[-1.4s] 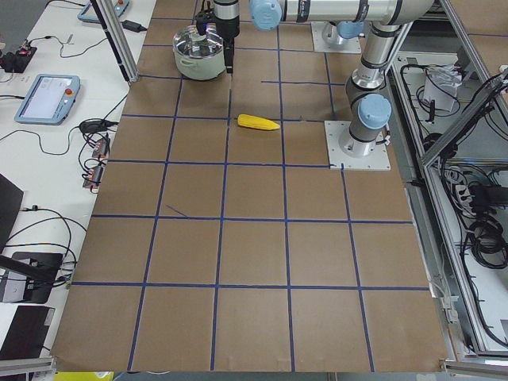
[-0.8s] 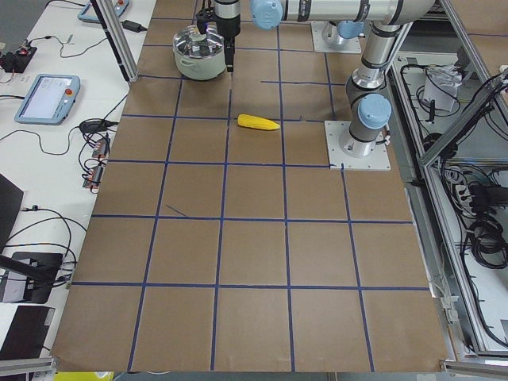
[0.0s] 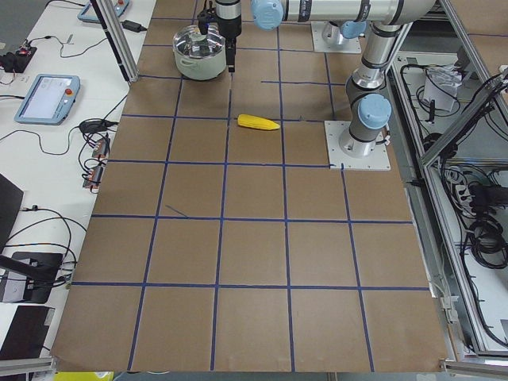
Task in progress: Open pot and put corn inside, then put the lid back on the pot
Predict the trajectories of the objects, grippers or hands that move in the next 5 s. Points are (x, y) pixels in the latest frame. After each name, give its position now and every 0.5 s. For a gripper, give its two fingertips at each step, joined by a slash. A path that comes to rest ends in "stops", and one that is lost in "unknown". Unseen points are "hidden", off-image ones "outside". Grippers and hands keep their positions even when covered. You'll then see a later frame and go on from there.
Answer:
yellow corn cob: (258, 122) (258, 122) (258, 122) (258, 122) (258, 122) (258, 122) (256, 121) (254, 119) (250, 114) (237, 94) (225, 74)
glass pot lid: (198, 40) (198, 40) (198, 40) (198, 40) (198, 40) (198, 40) (198, 32) (198, 20) (198, 10) hidden hidden
robot's left gripper: (232, 72)/(233, 56) (234, 72)/(235, 56) (237, 78)/(238, 63) (241, 92)/(242, 76) (244, 108)/(246, 93) (247, 123)/(249, 108) (251, 128)/(252, 114) (250, 127)/(251, 118) (245, 118)/(246, 113) (235, 95)/(235, 92) (218, 72)/(219, 69)
robot's right gripper: (220, 6)/outside (203, 18)/(206, 7) (194, 31)/(198, 20) (193, 34)/(198, 24) (197, 39)/(201, 29) (197, 39)/(200, 30) (198, 38)/(200, 32) (195, 32)/(197, 26) outside outside outside

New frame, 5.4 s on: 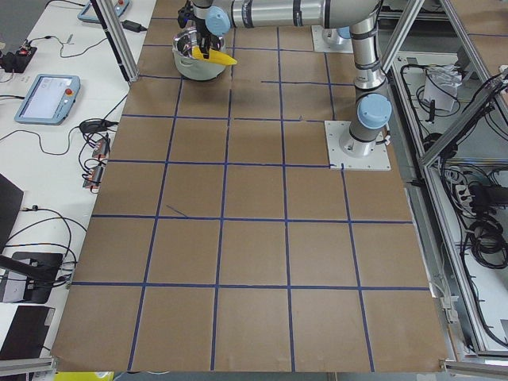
yellow corn cob: (214, 56) (207, 48) (200, 40) (197, 39) (198, 44) (198, 49) stops
glass pot lid: hidden hidden hidden hidden hidden hidden hidden hidden hidden (203, 19) (198, 29)
robot's left gripper: (207, 58)/(208, 54) (198, 46)/(199, 43) (190, 38)/(191, 35) (191, 40)/(192, 37) (191, 45)/(192, 40) (189, 46)/(192, 33) (194, 48)/(197, 35) (204, 51)/(207, 38) (221, 57)/(223, 43) (237, 60)/(240, 44) (239, 57)/(242, 42)
robot's right gripper: outside outside outside outside outside outside outside outside (221, 4)/outside (202, 18)/(203, 12) (193, 32)/(193, 25)

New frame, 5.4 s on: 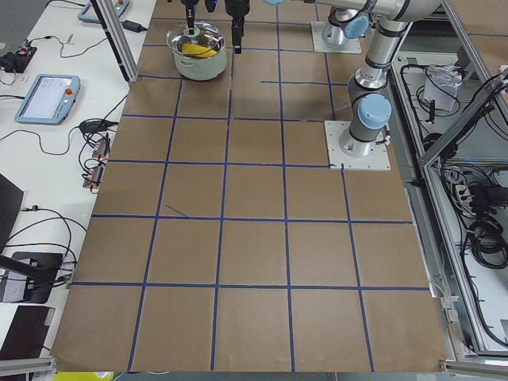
robot's right gripper: (193, 33)/(193, 27) (194, 35)/(194, 28) (196, 35)/(196, 29) (197, 35)/(196, 28) (197, 35)/(197, 28) (197, 35)/(197, 28) (196, 34)/(196, 25) (192, 17)/(193, 8) outside outside outside

